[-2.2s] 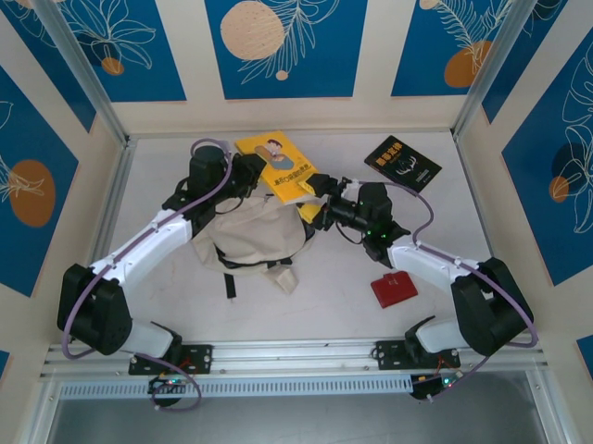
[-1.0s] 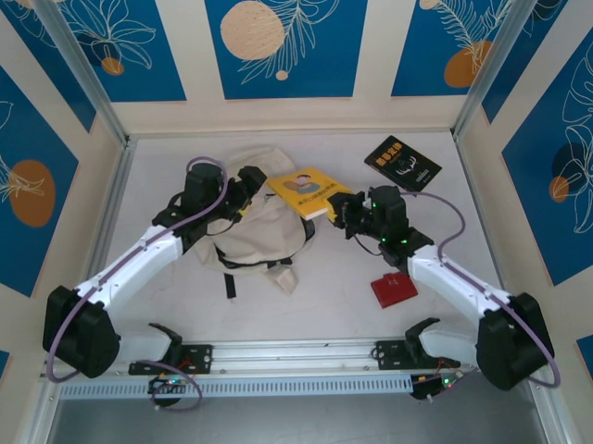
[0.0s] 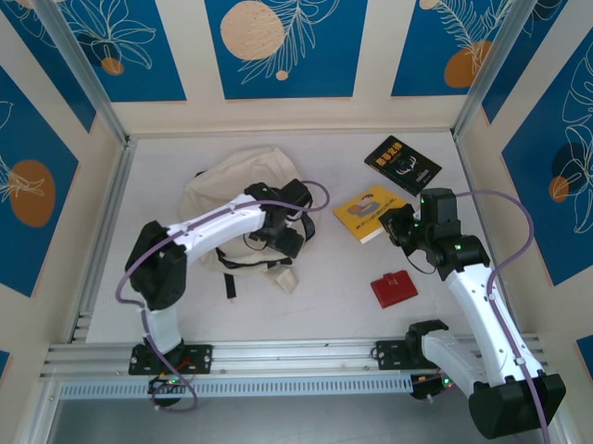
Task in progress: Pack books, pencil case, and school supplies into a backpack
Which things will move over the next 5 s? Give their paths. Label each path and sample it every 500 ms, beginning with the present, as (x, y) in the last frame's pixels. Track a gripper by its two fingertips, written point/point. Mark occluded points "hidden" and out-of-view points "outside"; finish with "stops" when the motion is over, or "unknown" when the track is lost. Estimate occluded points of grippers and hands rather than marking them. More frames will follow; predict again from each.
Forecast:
yellow book: (372, 214) (371, 215) (371, 216) (363, 214) (334, 222) (309, 219) (288, 211) (276, 205) hidden hidden hidden
beige backpack: (251, 212) (251, 212) (252, 212) (262, 216) (269, 219) stops
robot's left gripper: (266, 234)/(290, 246) (272, 241)/(282, 247) (280, 240)/(282, 241) (284, 207)/(284, 207) (288, 179)/(288, 179) (290, 180)/(290, 180) (291, 180)/(292, 180) (291, 181)/(291, 181) (287, 177)/(287, 178) stops
robot's right gripper: (391, 215)/(393, 219) (389, 218)/(391, 222) (390, 218)/(392, 223) (390, 219)/(392, 223) (356, 225)/(358, 229) (329, 223)/(331, 226) (306, 213)/(308, 216) (292, 200)/(293, 203) (295, 212)/(297, 215) (284, 204)/(286, 206) (277, 203)/(283, 210)

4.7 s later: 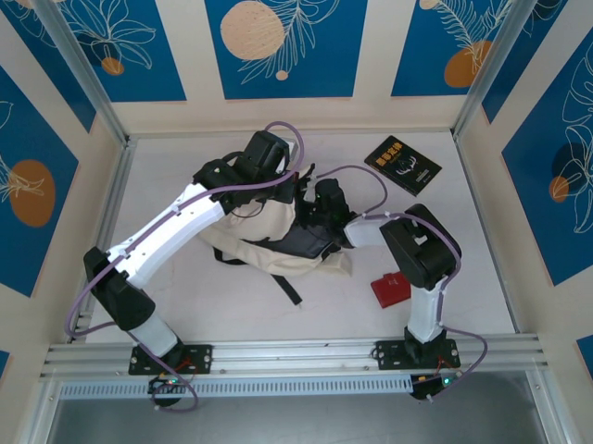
black book: (403, 166) (403, 166) (403, 166) (403, 166) (403, 166) (403, 167) (402, 172) (402, 177) (401, 180) stops
robot's left gripper: (288, 177)/(288, 177) (282, 181)/(282, 181) (250, 194)/(250, 194) (230, 194)/(239, 195) (227, 195)/(258, 194) (227, 195)/(258, 194) (229, 196)/(261, 195) (230, 196)/(262, 195) (232, 198)/(264, 196) (233, 198)/(265, 196) (240, 197)/(271, 195)
robot's right gripper: (276, 199)/(277, 201) (285, 205)/(296, 219) (340, 206)/(352, 220) (397, 180)/(409, 196) (423, 172)/(433, 184) (426, 183)/(433, 192) (422, 188)/(425, 192) (413, 196)/(417, 201) (407, 218)/(411, 223) (414, 197)/(426, 211) (410, 205)/(417, 213)

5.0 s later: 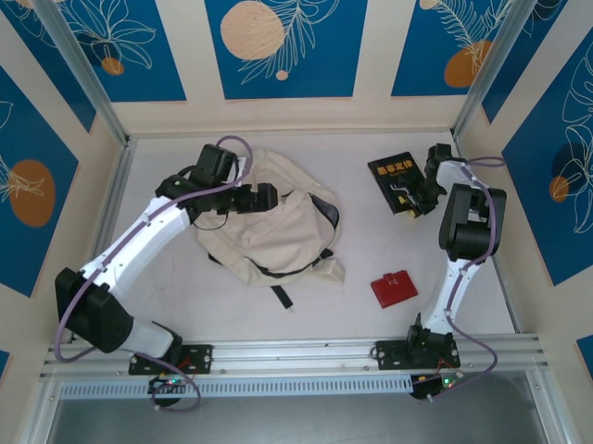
black book: (401, 182) (397, 189) (396, 191) (395, 194) (391, 198) (373, 209) (374, 224) stops
robot's left gripper: (240, 197)/(271, 195) (262, 199)/(292, 197) (296, 205)/(326, 205) (301, 210)/(331, 209) (305, 211)/(335, 210) (312, 208)/(342, 208) (332, 202)/(359, 203) (364, 213)/(373, 212) (359, 225)/(365, 224) stops
robot's right gripper: (410, 205)/(417, 213) (399, 217)/(401, 220) (396, 229)/(405, 239) (418, 199)/(435, 210) (411, 204)/(423, 211) (390, 227)/(397, 230) (392, 247)/(403, 255) (398, 235)/(407, 247) (393, 238)/(401, 248) (391, 239)/(395, 244) (392, 233)/(394, 237)

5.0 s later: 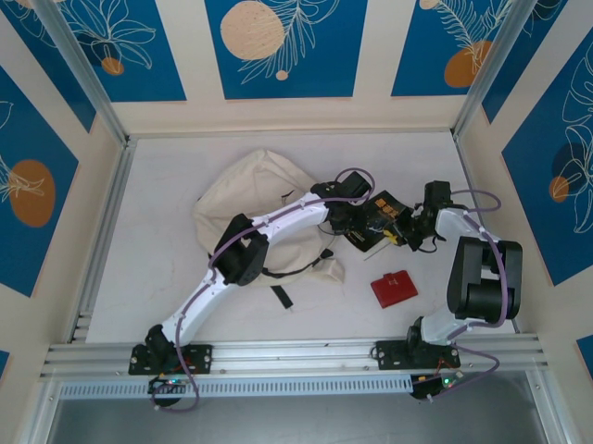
black book: (375, 224) (380, 226) (397, 229) (363, 224) (345, 222) (349, 226) (353, 229) (354, 228) (353, 217) (308, 176) (277, 197)
robot's left gripper: (359, 225)/(363, 225) (359, 220)/(376, 218) (326, 174)/(352, 170) (292, 192)/(319, 187) (298, 199)/(324, 197) (312, 214)/(331, 214) (326, 230)/(339, 230) (332, 230)/(340, 229) (338, 217)/(339, 216) (295, 185)/(296, 185) (271, 208)/(272, 208)
robot's right gripper: (392, 234)/(394, 237) (399, 225)/(399, 225) (401, 196)/(401, 196) (369, 194)/(369, 195) (367, 222)/(384, 237) (371, 235)/(385, 246) (371, 237)/(382, 245) (370, 237)/(381, 245) (372, 225)/(388, 239) (352, 197)/(361, 220) (300, 205)/(307, 231)

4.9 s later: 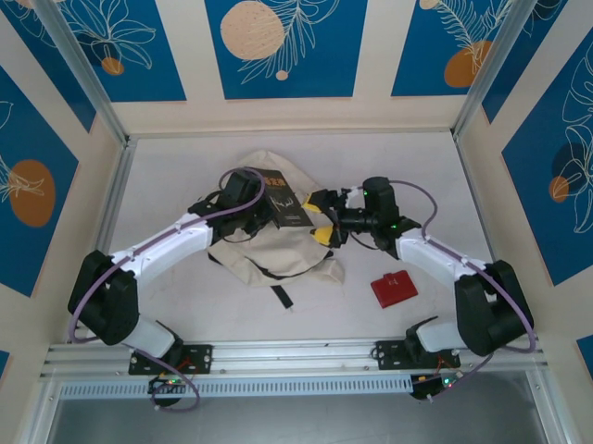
black book: (277, 197) (275, 198) (275, 199) (291, 194) (318, 184) (356, 189) (381, 199) (373, 207) (362, 219) (350, 228) (329, 225)
robot's left gripper: (272, 207)/(273, 206) (271, 207)/(272, 206) (272, 207)/(272, 206) (269, 211)/(271, 207) (247, 214)/(270, 199) (273, 214)/(299, 217) (288, 246)/(310, 253) (298, 252)/(301, 252) (291, 223)/(292, 223) (273, 186)/(273, 186) (273, 190)/(273, 190)
robot's right gripper: (308, 199)/(314, 225) (291, 209)/(296, 236) (292, 203)/(292, 225) (296, 208)/(296, 213) (323, 192)/(324, 195) (387, 190)/(388, 194) (402, 210)/(403, 214) (397, 212)/(399, 216) (403, 227)/(406, 231) (369, 235)/(372, 238) (347, 220)/(349, 223)

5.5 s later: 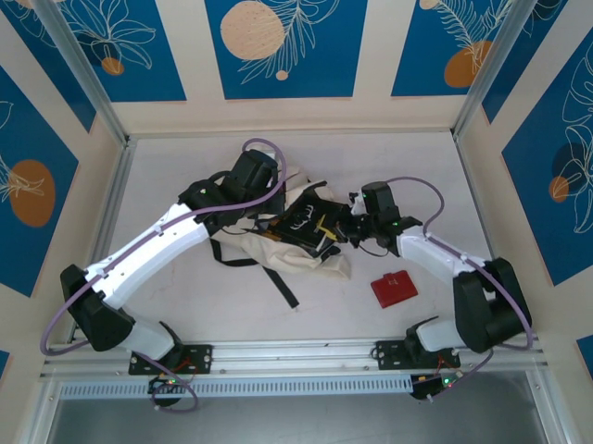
black book: (309, 222) (286, 208) (277, 205) hidden hidden hidden hidden hidden hidden hidden hidden
beige backpack: (274, 216) (275, 216) (275, 216) (274, 217) (273, 218) (275, 216) (281, 210) (287, 197) (285, 199) (282, 200) (281, 202)
robot's left gripper: (277, 188)/(277, 188) (279, 187)/(280, 187) (281, 187)/(281, 187) (288, 200)/(304, 198) (233, 225)/(254, 218) (235, 244)/(246, 239) (253, 230)/(261, 227) (248, 218)/(257, 214) (246, 233)/(255, 228) (255, 234)/(263, 228) (265, 243)/(271, 239)
robot's right gripper: (325, 221)/(327, 223) (296, 208)/(298, 210) (286, 204)/(294, 214) (335, 226)/(348, 239) (323, 219)/(341, 226) (279, 252)/(292, 254) (286, 248)/(296, 250) (288, 239)/(298, 241) (295, 238)/(301, 239) (285, 255)/(287, 256) (284, 257)/(286, 257)

